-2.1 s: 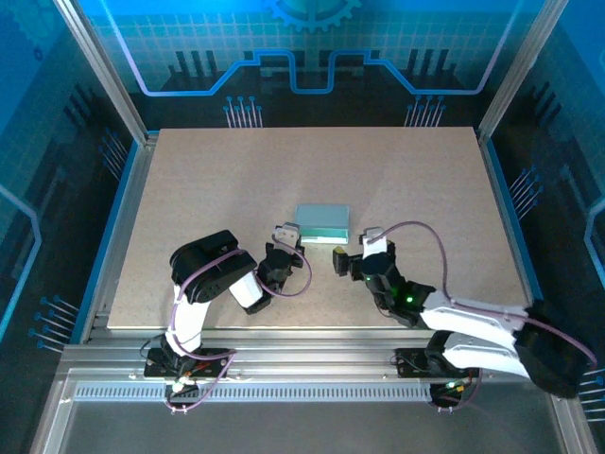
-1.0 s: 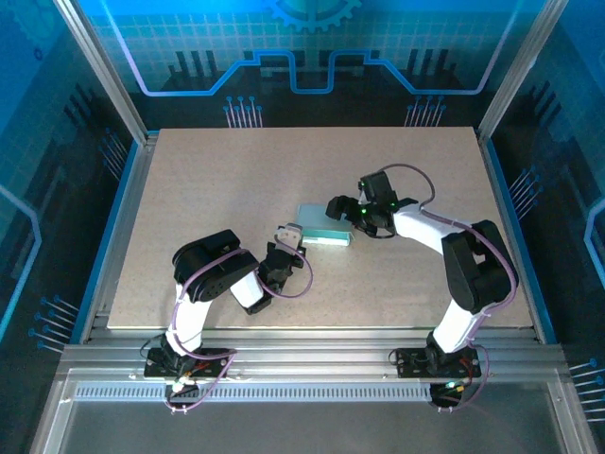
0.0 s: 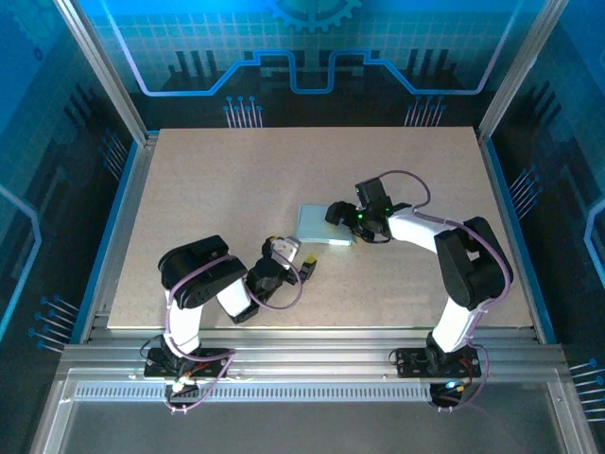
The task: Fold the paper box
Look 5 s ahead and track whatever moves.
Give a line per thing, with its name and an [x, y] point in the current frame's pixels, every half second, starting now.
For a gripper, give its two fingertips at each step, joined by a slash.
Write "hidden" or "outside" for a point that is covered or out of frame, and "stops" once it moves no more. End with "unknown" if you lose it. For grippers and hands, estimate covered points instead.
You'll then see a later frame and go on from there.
robot's left gripper: [284, 240]/[311, 255] [273, 246]/[300, 263] [273, 202]/[302, 207] [289, 223]/[306, 220] [293, 228]/[303, 227] [297, 227]/[302, 226] [292, 229]/[305, 227] [294, 229]/[304, 227] [285, 221]/[298, 217] [290, 227]/[298, 224] [291, 227]/[298, 224]
robot's right gripper: [330, 218]/[354, 230] [331, 218]/[355, 229] [331, 218]/[354, 228] [331, 219]/[352, 230] [336, 225]/[354, 234] stops

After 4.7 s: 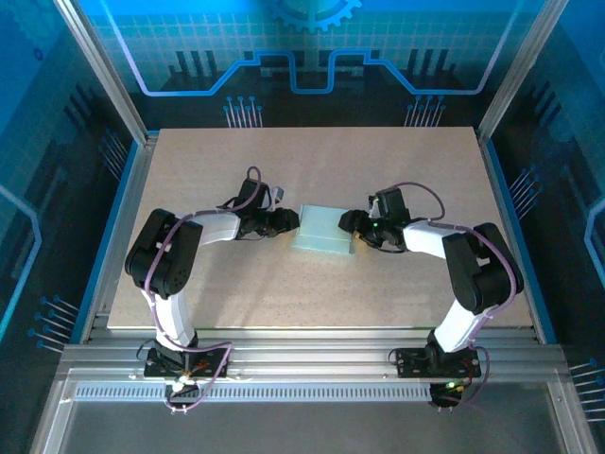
light teal paper box: [323, 229] [322, 228] [318, 225] [316, 225] [317, 225] [316, 223] [315, 221] [315, 219] [322, 213] [329, 209] [333, 211]
robot's left gripper: [291, 227]/[299, 224] [291, 225]/[296, 223] [288, 224]/[293, 221] [288, 222]/[292, 220] [289, 222]/[292, 221] [287, 222]/[290, 220] [285, 223]/[290, 220] [275, 226]/[289, 220] [263, 202]/[285, 200] [262, 199]/[284, 197] [261, 196]/[283, 205]
robot's right gripper: [341, 224]/[356, 234] [338, 224]/[354, 235] [332, 220]/[344, 230] [331, 216]/[344, 228] [331, 217]/[346, 231] [334, 218]/[347, 232] [331, 219]/[337, 227] [332, 219]/[337, 226] [342, 212]/[346, 219] [350, 209]/[354, 215] [354, 209]/[357, 217]

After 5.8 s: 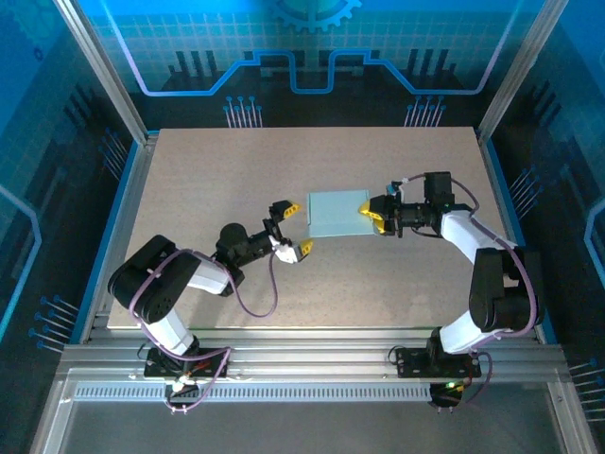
light teal paper box: [340, 214] [338, 218] [337, 220] [337, 221] [337, 223] [332, 234] [326, 242] stops
robot's left gripper: [301, 208]/[311, 238] [310, 217]/[312, 234] [312, 220]/[313, 232] [312, 221]/[313, 230] [312, 222]/[315, 234] [311, 235]/[315, 248] [302, 244]/[305, 257] [302, 247]/[305, 260] [302, 248]/[305, 261] [302, 248]/[305, 261] [302, 238]/[307, 262]
robot's right gripper: [360, 211]/[362, 220] [359, 215]/[361, 224] [357, 217]/[360, 226] [358, 217]/[360, 226] [365, 201]/[373, 221] [380, 205]/[403, 201] [358, 238]/[377, 223] [354, 230]/[366, 220] [357, 229]/[358, 228] stops

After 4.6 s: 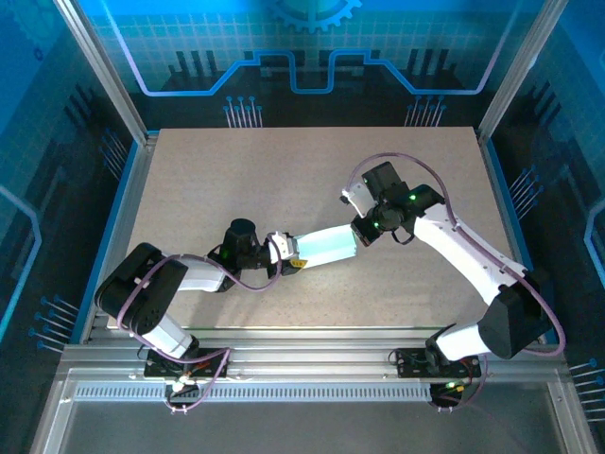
light teal paper box: [324, 246] [325, 243] [327, 237] [329, 231] [331, 230] [332, 229] [333, 228] [333, 228] [331, 227] stops
robot's left gripper: [302, 248]/[305, 261] [300, 234]/[308, 261] [300, 236]/[305, 250] [302, 231]/[307, 242] [302, 228]/[307, 235] [303, 228]/[307, 234] [303, 226]/[309, 232] [303, 226]/[309, 233] [303, 225]/[310, 234] [299, 221]/[314, 239] [280, 211]/[301, 231]
robot's right gripper: [357, 229]/[357, 229] [360, 228]/[360, 228] [360, 229]/[360, 229] [360, 223]/[360, 222] [363, 218]/[363, 218] stops

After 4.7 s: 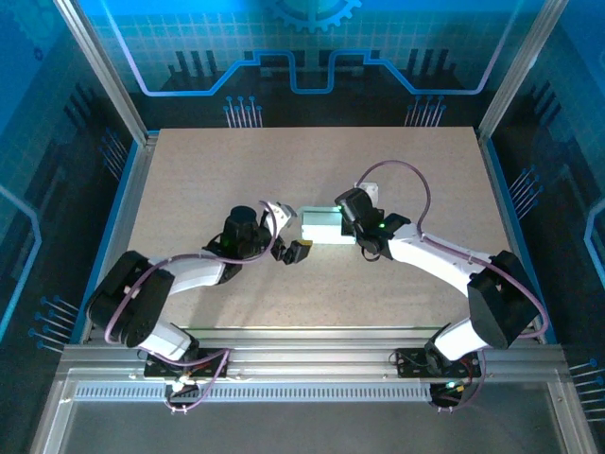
robot's left gripper: [293, 219]/[311, 242] [278, 204]/[299, 220] [288, 197]/[300, 207] [297, 209]/[302, 214] [299, 210]/[300, 211] [301, 206]/[301, 206] [302, 203]/[302, 203] [304, 204]/[304, 204] [306, 202]/[306, 202] stops

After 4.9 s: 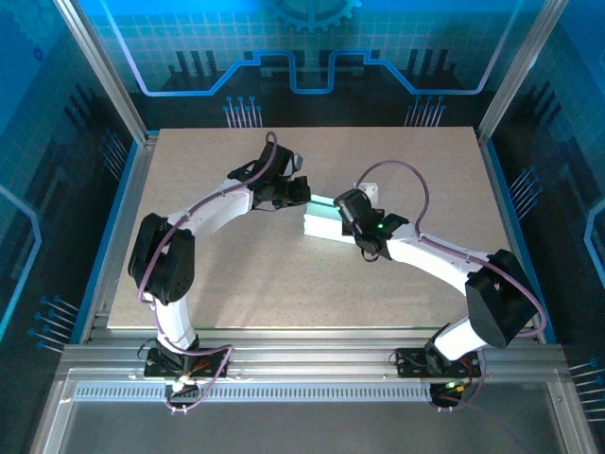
robot's left gripper: [308, 199]/[308, 199] [307, 202]/[307, 202] [309, 205]/[309, 205] [307, 216]/[307, 216] [311, 217]/[312, 217] [312, 217]/[312, 217] [312, 217]/[312, 217] [311, 216]/[315, 218] [311, 219]/[321, 226] [299, 233]/[314, 245] [297, 225]/[314, 230]
robot's right gripper: [360, 216]/[360, 216] [360, 216]/[360, 216] [360, 224]/[360, 224] [360, 224]/[361, 224] [341, 232]/[369, 229] [359, 214]/[388, 222] [354, 223]/[368, 237] stops

